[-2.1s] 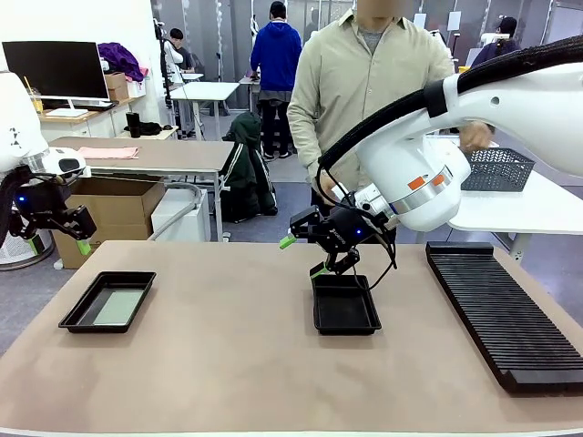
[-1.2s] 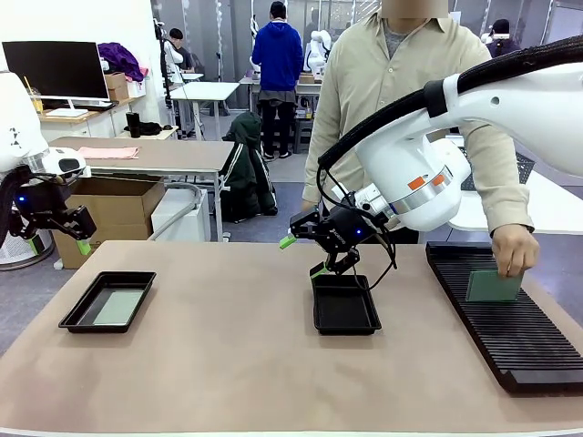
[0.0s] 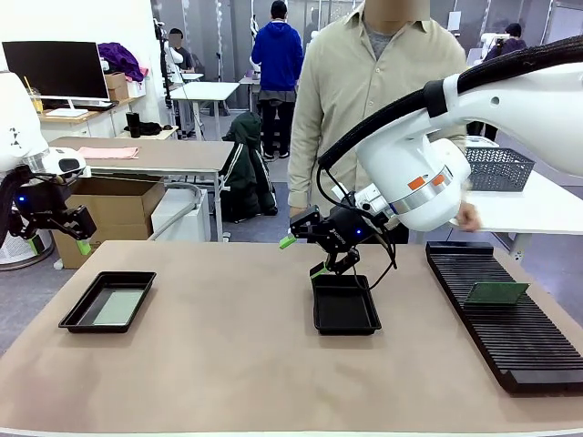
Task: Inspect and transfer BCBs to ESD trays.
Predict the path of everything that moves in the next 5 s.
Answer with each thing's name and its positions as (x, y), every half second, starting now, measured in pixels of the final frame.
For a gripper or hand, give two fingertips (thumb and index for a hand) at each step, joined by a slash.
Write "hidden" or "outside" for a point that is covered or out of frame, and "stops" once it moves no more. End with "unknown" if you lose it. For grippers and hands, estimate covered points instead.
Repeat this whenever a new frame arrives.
hand on the left: (303, 229)/(300, 236) (301, 235)/(294, 241) (321, 237)/(313, 243) (363, 235)/(357, 240) (395, 236)/(388, 241) (406, 230)/(398, 235) (406, 220)/(398, 225) (406, 216)/(398, 221) (410, 218)/(402, 223) (410, 223)/(402, 227) (410, 228)/(402, 233)
hand on the right: (459, 224)/(465, 230) (420, 223)/(425, 228) outside outside outside outside outside outside outside outside outside
robot's right gripper: (310, 273)/(282, 246) (325, 272)/(296, 248) (378, 251)/(346, 236) (448, 226)/(415, 219) (511, 197)/(487, 204) (547, 190)/(544, 208) (551, 187)/(566, 207) (540, 183)/(565, 204) (542, 183)/(567, 205) (539, 187)/(563, 209) (529, 210)/(551, 235)

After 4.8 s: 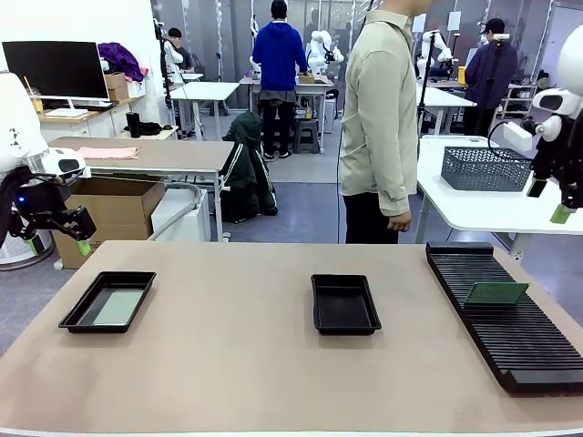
robot's right gripper: (532, 199)/(554, 223) (522, 225)/(544, 251) (510, 242)/(531, 270) (501, 252)/(520, 281) (500, 262)/(518, 291) (499, 268)/(515, 299) (498, 271)/(513, 302) (499, 275)/(514, 305) (501, 280)/(512, 302) (503, 286)/(509, 298) (504, 292)/(506, 295)

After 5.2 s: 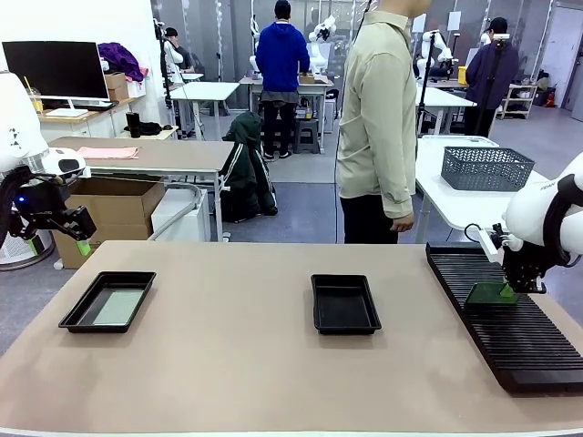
green circuit board: (496, 293) (496, 293) (496, 292) (502, 284) (511, 273) (535, 244) (555, 210) (571, 183) (578, 168) (578, 168) (569, 172)
hand on the left: (412, 226)/(404, 230) (410, 220)/(402, 225) (408, 214)/(400, 219) (406, 212)/(398, 217) (404, 211)/(396, 216) (405, 210)/(397, 215) (405, 210)/(396, 214) (404, 210)/(396, 215) (405, 210)/(397, 215) (407, 215)/(399, 220) (411, 219)/(403, 224)
robot's right gripper: (505, 293)/(505, 293) (505, 293)/(505, 293) (505, 292)/(505, 293) (506, 282)/(507, 283) (521, 271)/(522, 271) (543, 242)/(544, 243) (567, 209)/(568, 209) outside outside outside outside

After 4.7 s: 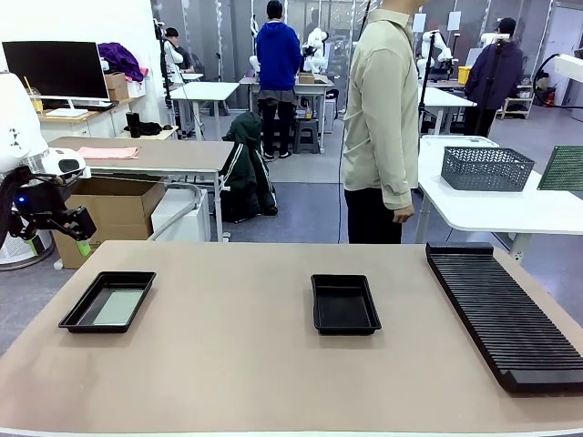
green circuit board: (578, 168) (562, 174) (500, 194) (432, 212) (387, 236) (366, 254) (354, 267) (346, 277) (340, 285) (339, 291) (338, 295)
hand on the left: (409, 218)/(402, 222) (413, 220)/(404, 225) (410, 225)/(402, 229) (409, 230)/(401, 235) (409, 230)/(400, 235) (407, 229)/(398, 233) (404, 226)/(396, 231) (405, 225)/(397, 229) (408, 225)/(400, 230) (410, 227)/(402, 232) (410, 230)/(401, 234)
robot's right gripper: outside (574, 174)/(575, 174) (509, 196)/(509, 196) (433, 218)/(433, 218) (388, 239)/(387, 238) (366, 258)/(365, 258) (356, 271)/(356, 270) (347, 279)/(346, 278) (341, 288)/(341, 288) (339, 294)/(339, 293) (338, 298)/(338, 298)

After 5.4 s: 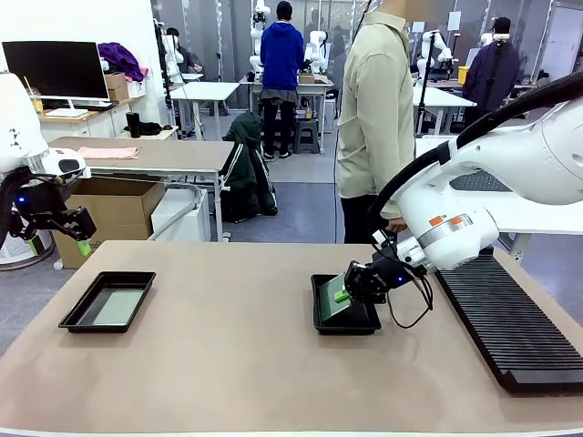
green circuit board: (337, 297) (337, 297) (339, 297) (344, 299) (348, 300) (350, 306) stops
hand on the left: (405, 228)/(396, 232) (401, 216)/(393, 220) (398, 211)/(391, 216) (399, 210)/(391, 214) (399, 209)/(392, 214) outside outside outside outside outside outside
robot's right gripper: (337, 299)/(337, 299) (338, 300)/(336, 298) (344, 305)/(332, 292) (353, 303)/(331, 282) (356, 297)/(330, 277) (370, 290)/(337, 275) (377, 285)/(342, 273) (383, 282)/(346, 271) stops

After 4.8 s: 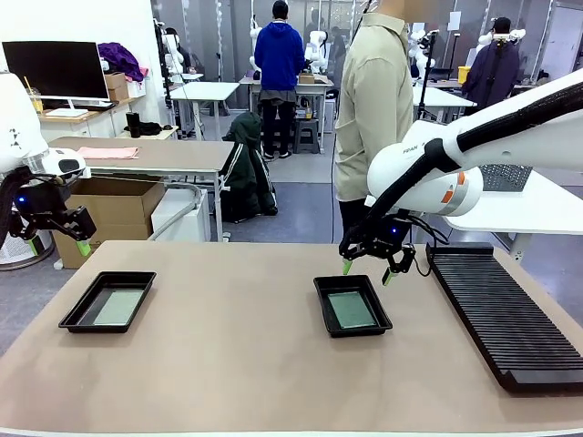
robot's left gripper: (83, 254)/(42, 253) (97, 248)/(54, 248) (128, 234)/(81, 235) (181, 227)/(132, 226) (230, 234)/(181, 236) (277, 239)/(229, 244) (312, 248)/(266, 252) (334, 258)/(291, 261) (342, 268)/(301, 269) (343, 281)/(303, 282) (342, 290)/(303, 291)
robot's right gripper: (383, 282)/(346, 272) (393, 277)/(357, 263) (421, 275)/(387, 256) (441, 275)/(411, 256) (455, 277)/(429, 257) (461, 280)/(435, 259) stops

